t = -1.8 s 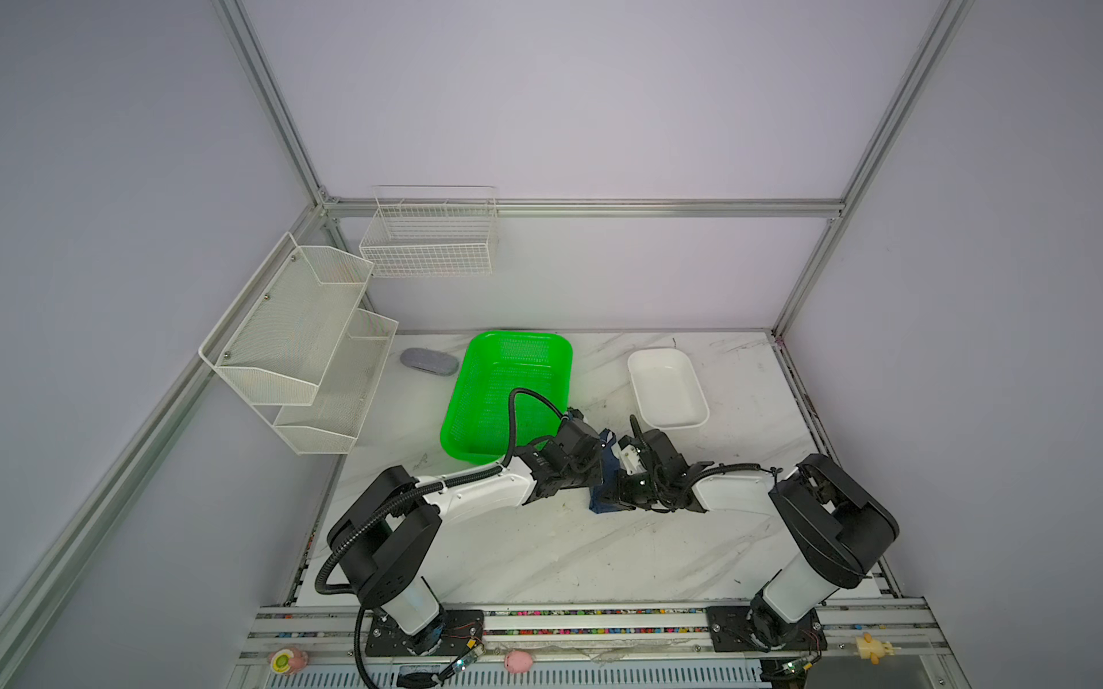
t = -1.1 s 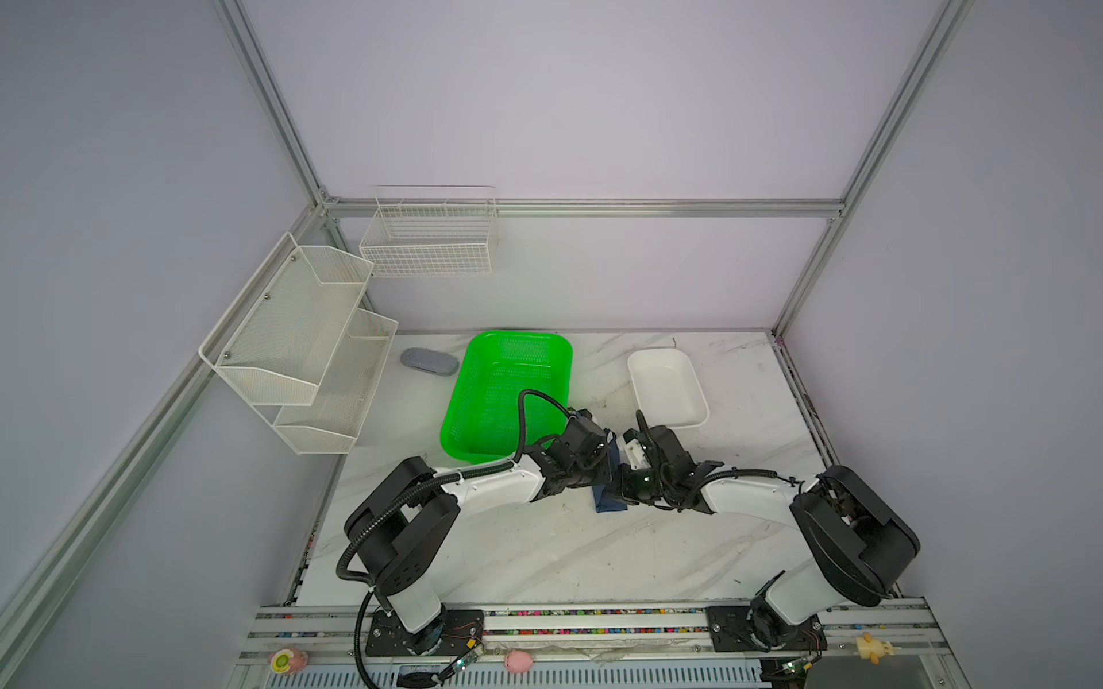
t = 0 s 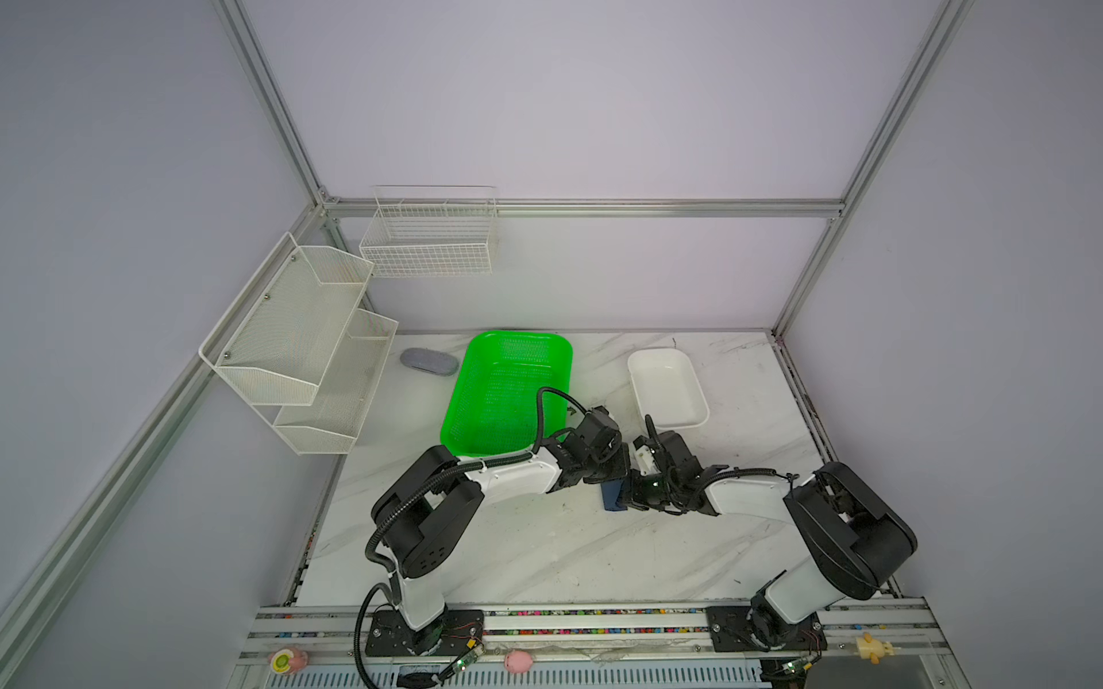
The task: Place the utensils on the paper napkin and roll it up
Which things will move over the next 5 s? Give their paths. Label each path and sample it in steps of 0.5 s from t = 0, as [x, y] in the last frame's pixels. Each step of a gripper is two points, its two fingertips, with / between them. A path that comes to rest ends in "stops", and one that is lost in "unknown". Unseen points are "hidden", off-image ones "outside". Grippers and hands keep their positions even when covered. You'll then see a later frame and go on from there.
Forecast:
robot's left gripper: [628, 466]/[630, 466] [633, 466]/[634, 465] [633, 466]/[635, 466] [640, 468]/[641, 468] [640, 468]/[641, 468] [640, 470]/[641, 470] [639, 472]/[640, 471] [637, 468]/[638, 468] [638, 471]/[642, 470] [609, 450]/[630, 446] [605, 462]/[623, 459]
robot's right gripper: [611, 497]/[613, 497] [614, 494]/[615, 494] [618, 497]/[619, 498] [617, 497]/[618, 498] [623, 490]/[626, 491] [631, 488]/[643, 494] [621, 492]/[634, 501] stops

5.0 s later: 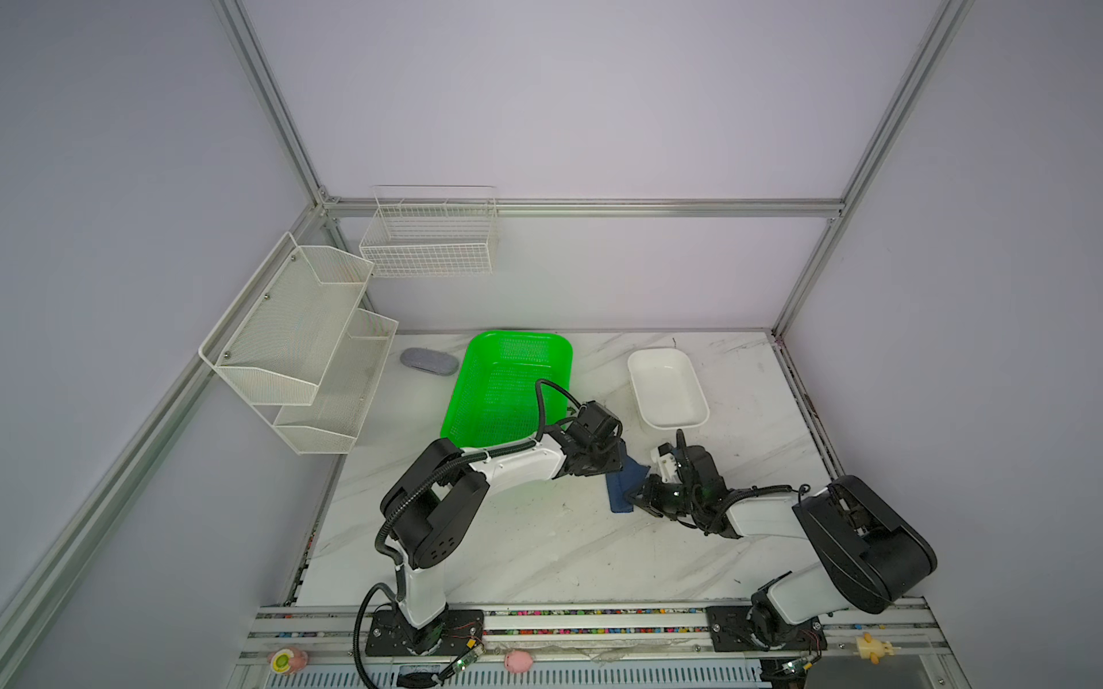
dark blue paper napkin: [622, 474] [625, 475] [626, 475] [627, 475] [627, 475] [626, 475] [627, 479] [629, 470] [627, 443] [625, 420] [624, 419]
metal spoon: hidden hidden hidden hidden hidden hidden hidden [626, 462] [622, 435] [618, 410] [617, 408]
metal fork: hidden hidden hidden hidden hidden hidden hidden [626, 465] [622, 438] [618, 413] [617, 412]
robot's left gripper: [605, 462]/[623, 459] [609, 475]/[624, 473] [609, 479]/[620, 478] [612, 480]/[620, 479] [612, 480]/[620, 479] [612, 480]/[620, 479] [596, 465]/[615, 463] [580, 455]/[607, 451] [584, 439]/[614, 434] [603, 423]/[623, 422] [613, 422]/[626, 420]
robot's right gripper: [625, 496]/[629, 498] [629, 498]/[632, 500] [629, 499]/[633, 501] [630, 485]/[642, 494] [623, 476]/[633, 483] [622, 476]/[627, 480] [627, 481]/[629, 482] [629, 473]/[631, 474] [629, 444]/[629, 445] [626, 422]/[627, 423] [625, 422]/[625, 423]

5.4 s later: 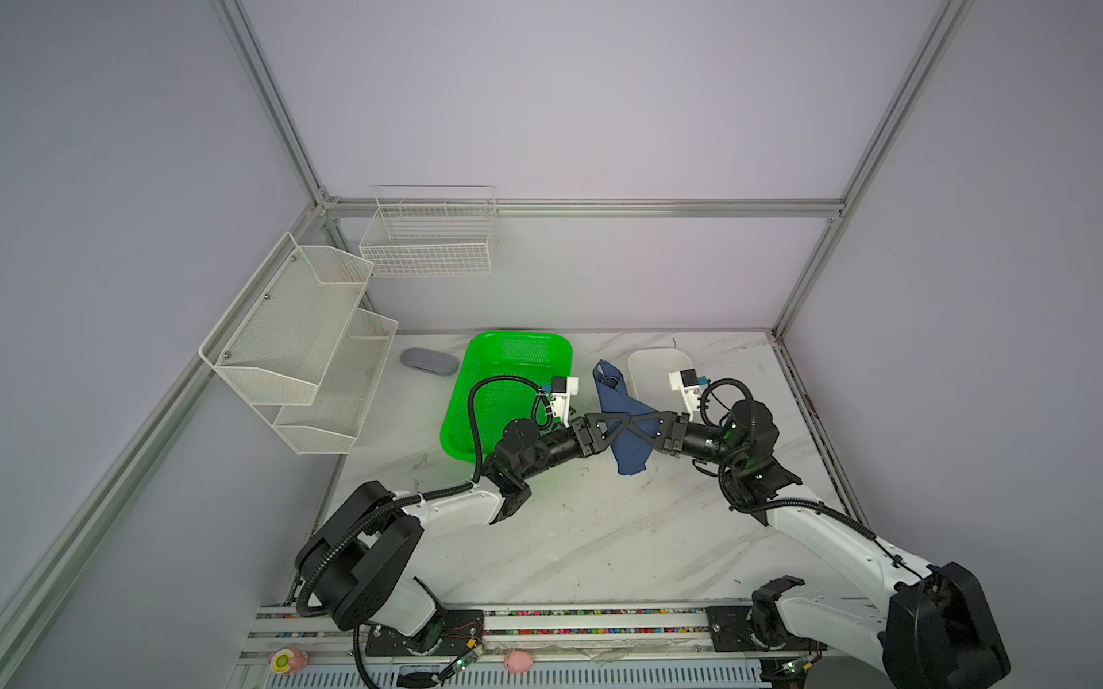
robot's right gripper: [625, 422]/[625, 422] [624, 422]/[624, 423] [623, 422]/[623, 423] [623, 422]/[623, 423] [623, 424]/[622, 424] [624, 423]/[624, 423] [636, 419]/[638, 422] [645, 420]/[650, 425] [663, 398]/[668, 399] [630, 420]/[637, 421] [626, 424]/[636, 426]

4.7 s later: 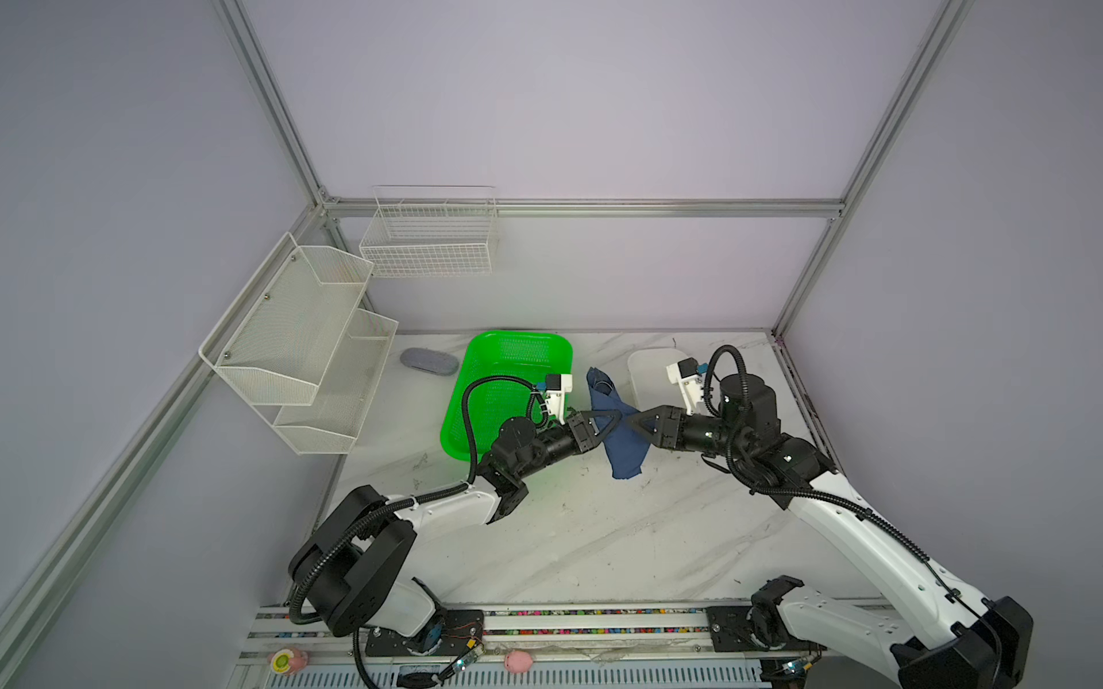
robot's right gripper: [627, 420]/[635, 422] [624, 428]/[634, 429] [622, 431]/[631, 433] [621, 415]/[629, 417] [627, 405]/[636, 408] [622, 414]/[629, 416] [622, 410]/[630, 413] [624, 425]/[631, 427] [618, 437]/[625, 439] [611, 440]/[616, 442] [609, 446]/[613, 447]

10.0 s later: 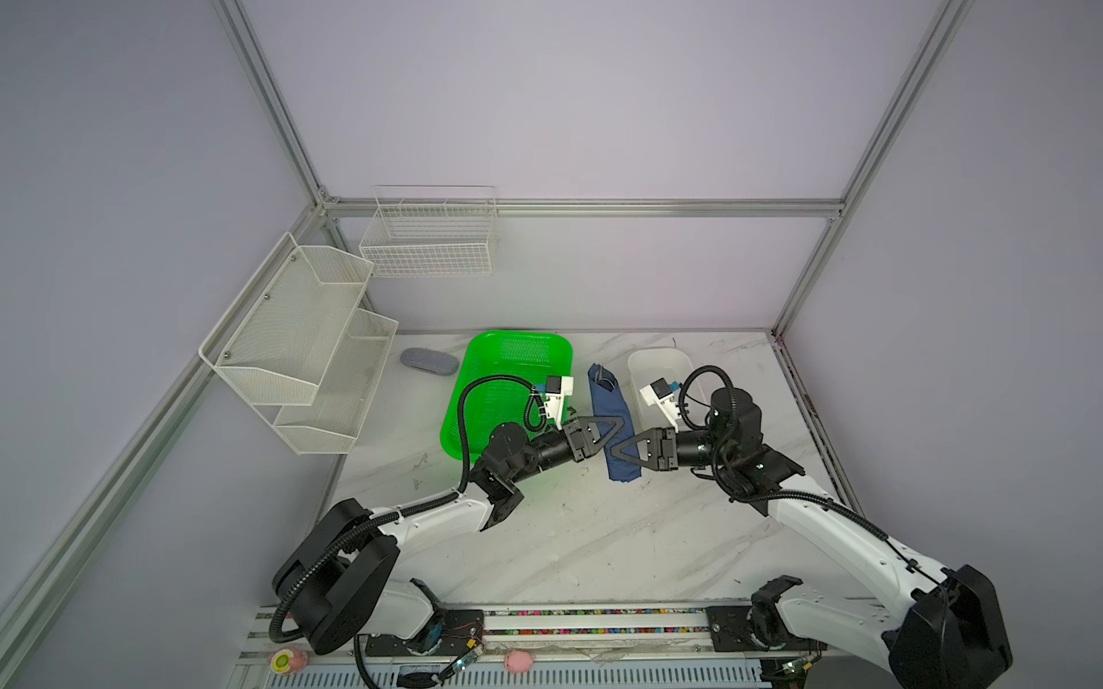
dark blue paper napkin: [615, 424] [608, 421] [607, 420] [586, 416] [561, 411] [536, 406] [535, 408] [537, 408] [539, 412] stops
metal spoon: [614, 412] [606, 410] [605, 410] [586, 407] [561, 403] [537, 399] [535, 401] [539, 401] [541, 405] stops
metal fork: [614, 415] [606, 414] [605, 413] [586, 410] [561, 405] [537, 401] [535, 402] [539, 403] [541, 407] stops
robot's left gripper: [621, 421]/[622, 421] [614, 420]/[616, 420] [613, 419]/[614, 419] [606, 417]/[608, 418] [563, 411]/[564, 410] [535, 400]/[537, 399] [540, 406]/[542, 405] [543, 403]/[545, 402] [544, 414]/[546, 413] [547, 417]/[550, 415] [544, 415]/[556, 410]
robot's right gripper: [612, 452]/[613, 452] [615, 441]/[618, 441] [619, 459]/[623, 457] [623, 449]/[629, 445] [626, 422]/[636, 421] [612, 414]/[621, 416] [592, 412]/[603, 415] stops

